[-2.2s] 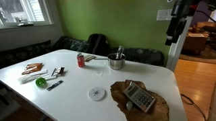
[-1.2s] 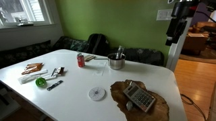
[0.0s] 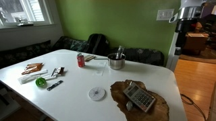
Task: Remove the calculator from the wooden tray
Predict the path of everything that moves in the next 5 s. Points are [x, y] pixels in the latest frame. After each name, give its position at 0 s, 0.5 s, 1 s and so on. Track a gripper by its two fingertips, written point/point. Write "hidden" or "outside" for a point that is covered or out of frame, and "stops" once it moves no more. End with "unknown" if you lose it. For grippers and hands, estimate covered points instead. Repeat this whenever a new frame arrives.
wooden tray: [140, 103] [140, 103] [140, 103] [140, 103] [140, 103] [140, 103] [140, 103] [140, 103] [142, 103] [144, 103] [144, 103]
metal locking pliers: [131, 96] [131, 96] [131, 96] [131, 96] [131, 96] [131, 96] [131, 96] [132, 97] [133, 99] [135, 100] [135, 101]
gripper: [179, 55]/[177, 56] [179, 56]/[181, 55] [159, 63]/[158, 64] [152, 67]/[150, 69] [149, 73]/[146, 75] [148, 75]/[145, 76] [147, 83]/[146, 86] [144, 89]/[143, 92] [141, 89]/[140, 93] [134, 86]/[133, 90] [135, 88]/[135, 93]

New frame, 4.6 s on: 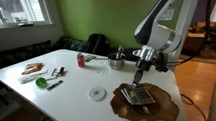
gray calculator: [140, 96] [141, 97] [142, 98] [142, 99] [142, 99] [142, 99] [143, 98] [143, 102] [141, 93] [139, 84] [154, 70]
gripper: [134, 86]/[133, 90] [136, 89]/[137, 95] [143, 93]/[146, 101] [145, 89]/[148, 97] [146, 92]/[150, 101] [149, 92]/[152, 100] [147, 93]/[149, 100] [142, 98]/[142, 102] [140, 101]/[141, 102] [137, 87]/[137, 86] [159, 72]/[159, 71]

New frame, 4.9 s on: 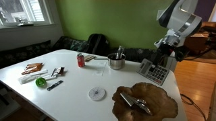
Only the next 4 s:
gray calculator: [153, 72] [156, 66] [158, 61] [158, 57] [154, 59] [152, 60] [153, 63] [151, 66] [150, 67]
gripper: [151, 73]/[151, 72] [165, 71]/[165, 70] [164, 60]/[163, 58] [156, 60]/[155, 58] [155, 61]/[153, 59] [152, 62]/[151, 61] [153, 65]/[152, 63] [156, 66]/[152, 63] [163, 66]/[155, 62]

